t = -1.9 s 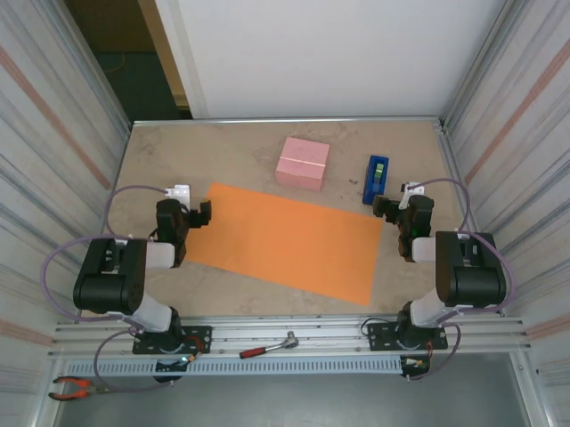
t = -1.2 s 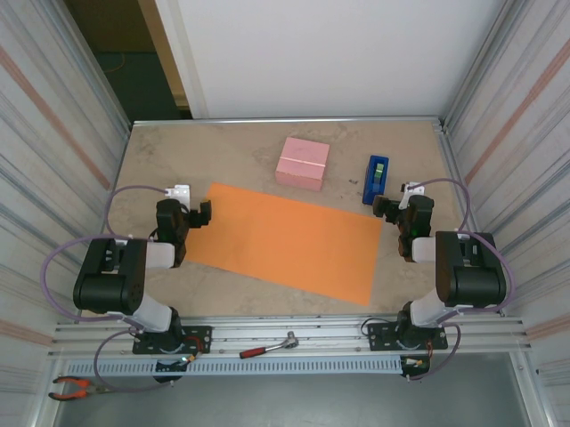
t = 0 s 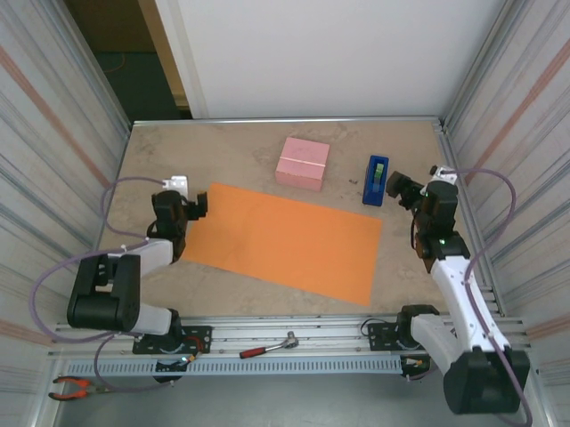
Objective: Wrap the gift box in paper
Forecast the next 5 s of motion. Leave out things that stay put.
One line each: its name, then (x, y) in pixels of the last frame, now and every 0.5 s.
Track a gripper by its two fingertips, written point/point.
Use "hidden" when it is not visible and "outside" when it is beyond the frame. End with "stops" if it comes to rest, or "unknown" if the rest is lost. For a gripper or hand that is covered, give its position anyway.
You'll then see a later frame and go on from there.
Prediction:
pink gift box: (302, 164) (302, 164) (302, 164) (302, 164) (302, 164) (302, 164) (302, 164) (304, 163) (303, 162) (303, 178) (306, 203)
orange wrapping paper: (283, 242) (287, 241) (291, 241) (297, 240) (301, 240) stops
robot's left gripper: (167, 193)/(198, 193) (190, 183)/(222, 186) (195, 188)/(226, 191) (197, 189)/(228, 192) (203, 189)/(233, 193) (241, 157)/(263, 158) (266, 151)/(279, 149) (278, 166)/(287, 164) (279, 167)/(287, 165) (277, 193)/(287, 192) (275, 247)/(286, 248)
robot's right gripper: (398, 175)/(427, 188) (344, 243)/(370, 253) (338, 242)/(364, 253) (356, 231)/(380, 246) (362, 224)/(387, 240) (335, 178)/(359, 190) (314, 163)/(335, 177) (310, 164)/(326, 176) (314, 163)/(323, 170) (314, 185)/(324, 190) (313, 239)/(325, 243)

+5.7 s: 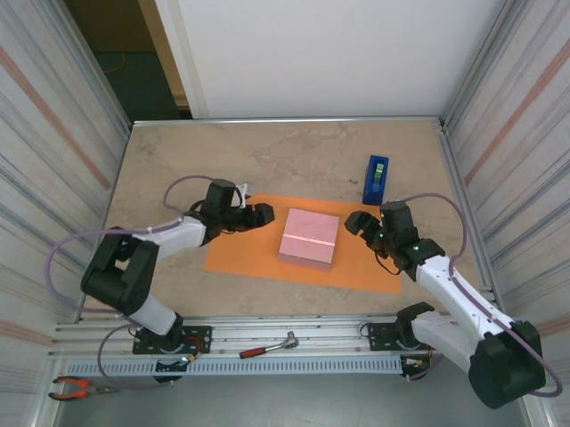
pink gift box: (309, 238) (299, 238) (280, 236) (271, 234) (273, 227) (276, 216) (276, 216) (277, 215) (280, 208) stops
orange wrapping paper: (305, 241) (295, 240) (277, 239) (270, 236) (272, 230) (274, 220) (274, 220) (275, 218) (277, 213) (275, 210) (274, 209)
robot's left gripper: (262, 219)/(275, 215) (243, 224)/(255, 216) (199, 223)/(210, 210) (205, 213)/(216, 202) (219, 216)/(232, 205) (222, 193)/(235, 185) (237, 212)/(251, 206) (250, 225)/(261, 221) (256, 217)/(266, 213) stops
robot's right gripper: (350, 222)/(369, 237) (343, 239)/(359, 250) (328, 230)/(339, 236) (316, 220)/(322, 223) (318, 205)/(323, 209) (316, 195)/(327, 202) (292, 213)/(312, 220) (291, 217)/(303, 221) (300, 209)/(307, 212) (298, 201)/(306, 204) (299, 203)/(306, 206)

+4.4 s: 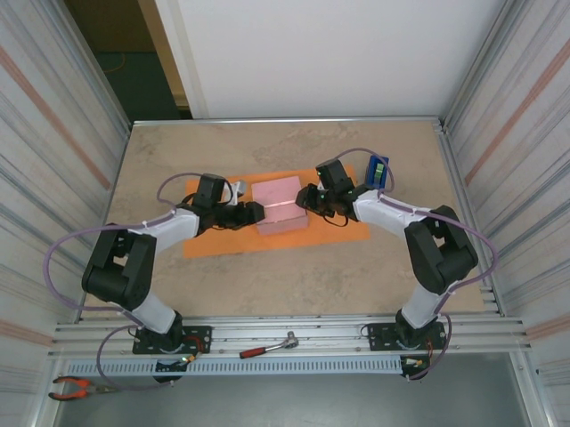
robot's left gripper: (256, 219)/(266, 216) (256, 216)/(267, 213) (256, 216)/(267, 212) (255, 214)/(267, 211) (255, 210)/(267, 207) (255, 207)/(267, 204) (256, 207)/(268, 204) (256, 211)/(268, 208) (256, 210)/(269, 207) (265, 213)/(272, 213) (293, 242)/(296, 242)
robot's right gripper: (298, 200)/(306, 204) (299, 203)/(306, 206) (298, 203)/(305, 206) (298, 203)/(305, 205) (299, 202)/(305, 205) (299, 202)/(306, 205) (300, 202)/(307, 205) (300, 201)/(307, 204) (298, 194)/(316, 203) (328, 220)/(331, 222) (318, 227)/(319, 227)

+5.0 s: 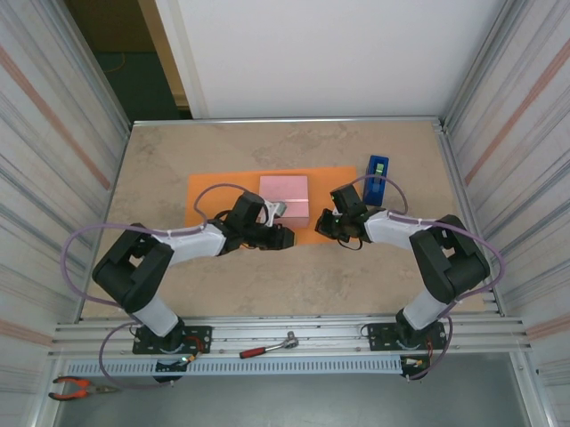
robot's left gripper: (293, 242)/(297, 242) (301, 236)/(305, 235) (305, 230)/(309, 230) (305, 229)/(309, 229) (293, 224)/(298, 225) (265, 212)/(279, 212) (253, 206)/(273, 204) stops
robot's right gripper: (318, 227)/(319, 227) (318, 231)/(318, 232) (318, 233)/(319, 233) (318, 233)/(318, 233) (315, 241)/(315, 241) (334, 226)/(361, 238) (356, 241)/(379, 257) (354, 243)/(370, 253) (347, 240)/(360, 247) (337, 219)/(353, 227) (339, 211)/(352, 217)

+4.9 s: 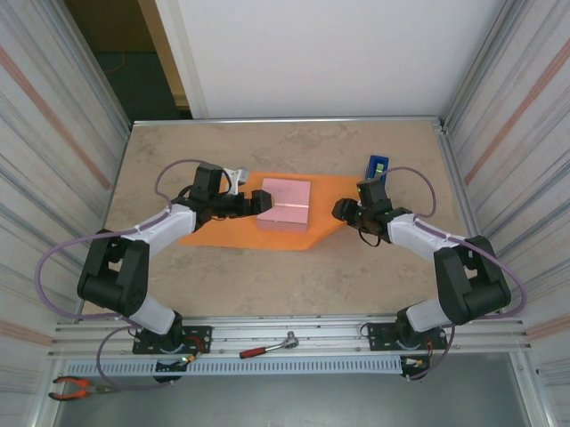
pink gift box: (284, 206) (282, 206) (277, 208) (273, 209) (273, 209) (273, 209) (271, 208) (269, 208) (268, 207) (270, 208) (278, 212)
orange wrapping paper: (273, 209) (273, 209) (264, 209) (255, 207) (252, 206) (252, 206) (251, 206) (248, 207) (245, 208) (246, 209) (252, 213)
robot's left gripper: (254, 207)/(273, 203) (254, 206)/(273, 203) (255, 195)/(273, 192) (263, 185)/(280, 182) (275, 189)/(292, 187) (286, 193)/(290, 193) (271, 191)/(271, 191) (261, 198)/(261, 198) (239, 190)/(257, 188) (245, 200)/(266, 200) (254, 205)/(267, 205)
robot's right gripper: (337, 210)/(352, 217) (339, 219)/(339, 219) (307, 214)/(307, 214) (293, 218)/(293, 218) (286, 217)/(286, 217) (284, 217)/(284, 217) (295, 201)/(311, 203) (282, 202)/(289, 203) (280, 206)/(284, 207) (280, 206)/(284, 206) (292, 202)/(300, 204)

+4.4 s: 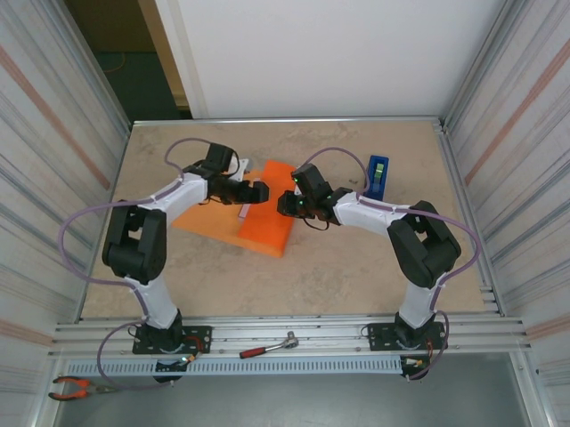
pink gift box: (268, 207) (276, 211) (284, 215) stops
orange wrapping paper: (245, 208) (251, 212) (257, 216) stops
robot's left gripper: (246, 198)/(266, 197) (251, 204)/(265, 204) (260, 211)/(271, 209) (265, 219)/(276, 216) (264, 217)/(273, 215) (254, 194)/(272, 190) (262, 210)/(278, 208) (263, 210)/(275, 208) (263, 210)/(274, 208) (263, 210)/(274, 208) (213, 203)/(229, 194)
robot's right gripper: (280, 206)/(284, 206) (284, 204)/(292, 206) (305, 206)/(320, 212) (308, 201)/(322, 207) (296, 215)/(300, 216) (295, 214)/(298, 215) (295, 214)/(297, 215) (302, 201)/(305, 202) (292, 193)/(292, 193) stops

